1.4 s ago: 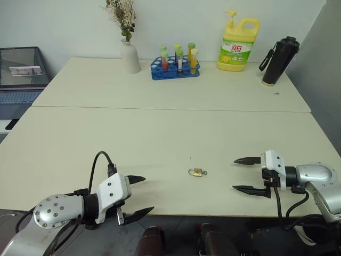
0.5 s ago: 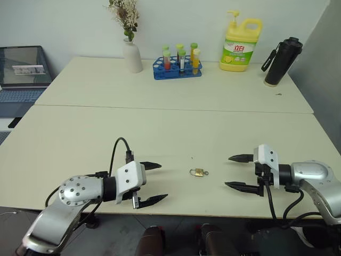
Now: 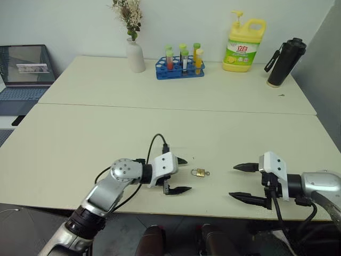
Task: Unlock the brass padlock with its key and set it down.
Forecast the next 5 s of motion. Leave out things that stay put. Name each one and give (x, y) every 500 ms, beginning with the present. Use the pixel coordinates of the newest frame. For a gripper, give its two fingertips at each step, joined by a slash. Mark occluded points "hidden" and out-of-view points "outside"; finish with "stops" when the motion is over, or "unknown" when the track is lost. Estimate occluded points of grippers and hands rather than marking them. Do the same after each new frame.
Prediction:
brass padlock: (198, 172) (200, 174) (201, 175) (196, 173) (187, 160) (183, 151) (182, 150) (181, 148) (182, 150) (183, 152) (184, 153)
small silver key: (207, 173) (209, 174) (210, 175) (205, 172) (197, 159) (193, 151) (192, 151) (191, 148) (192, 150) (193, 153) (193, 155)
left gripper: (188, 163)/(192, 188) (194, 167)/(197, 185) (200, 171)/(202, 182) (197, 169)/(198, 177) (189, 156)/(189, 164) (185, 146)/(183, 155) (185, 145)/(183, 153) (184, 142)/(182, 151) (185, 144)/(183, 153) (186, 146)/(183, 154) (186, 147)/(184, 155)
right gripper: (233, 167)/(229, 194) (233, 167)/(228, 193) (233, 167)/(227, 192) (232, 163)/(225, 188) (229, 154)/(221, 179) (219, 146)/(212, 169) (200, 140)/(193, 158) (195, 143)/(190, 155) (191, 149)/(190, 150) (191, 152)/(191, 153) (192, 154)/(191, 155)

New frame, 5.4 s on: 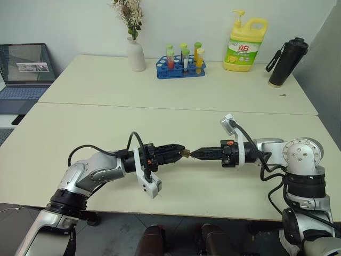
left gripper: (185, 147)/(183, 155) (184, 146)/(182, 155) (181, 145)/(179, 154) (182, 146)/(181, 154) (185, 147)/(183, 155) (184, 148)/(182, 158) (179, 155)/(179, 175) (173, 163)/(176, 193) (166, 137)/(168, 145) (177, 143)/(177, 145) (178, 145)/(179, 147)
right gripper: (191, 154)/(190, 155) (189, 153)/(187, 161) (186, 152)/(183, 161) (189, 151)/(185, 160) (189, 151)/(186, 158) (185, 150)/(184, 155) (187, 149)/(185, 153) (189, 148)/(187, 152) (189, 149)/(187, 154) stops

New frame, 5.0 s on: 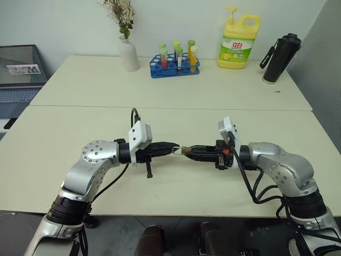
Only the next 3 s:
brass padlock: (183, 151) (184, 151) (185, 150) (186, 151) (186, 153) (185, 160) (185, 166)
small silver key: (194, 152) (195, 152) (195, 153) (196, 154) (196, 157) (195, 163) (194, 169)
left gripper: (178, 146)/(179, 147) (179, 145)/(180, 147) (180, 145)/(181, 147) (180, 144)/(181, 145) (176, 145)/(177, 150) (171, 153)/(172, 170) (167, 161)/(166, 190)
right gripper: (186, 149)/(185, 155) (187, 149)/(186, 155) (188, 150)/(186, 155) (188, 151)/(187, 156) (188, 154)/(187, 159) (188, 160)/(186, 164) (187, 167)/(185, 170)

